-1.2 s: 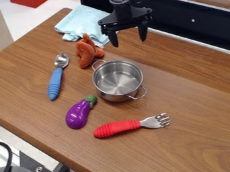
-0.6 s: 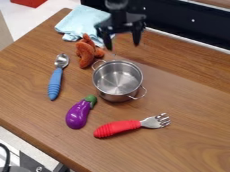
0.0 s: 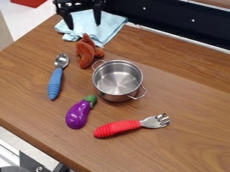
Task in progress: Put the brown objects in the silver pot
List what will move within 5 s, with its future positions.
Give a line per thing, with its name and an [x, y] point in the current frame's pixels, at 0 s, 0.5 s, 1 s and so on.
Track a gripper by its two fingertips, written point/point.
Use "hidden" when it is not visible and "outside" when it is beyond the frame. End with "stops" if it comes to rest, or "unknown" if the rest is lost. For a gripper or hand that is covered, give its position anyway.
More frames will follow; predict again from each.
brown plush toy: [88, 51] [88, 51] [88, 51] [88, 51] [89, 53] [90, 50] [92, 40] [99, 37] [117, 57] [121, 71] [121, 79]
black robot gripper: [71, 30]/[98, 25] [71, 38]/[98, 34] [73, 47]/[99, 44] [76, 54]/[100, 53] [80, 59]/[98, 59] [81, 57]/[98, 55] [83, 47]/[100, 44] [90, 44]/[108, 40] [107, 64]/[127, 62] [111, 75]/[133, 73] [102, 71]/[131, 67]

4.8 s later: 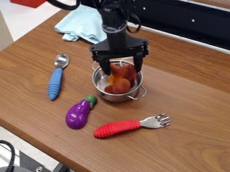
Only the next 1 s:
black robot gripper: [108, 75]/[138, 72] [92, 64]/[121, 59] [75, 53]/[104, 46]

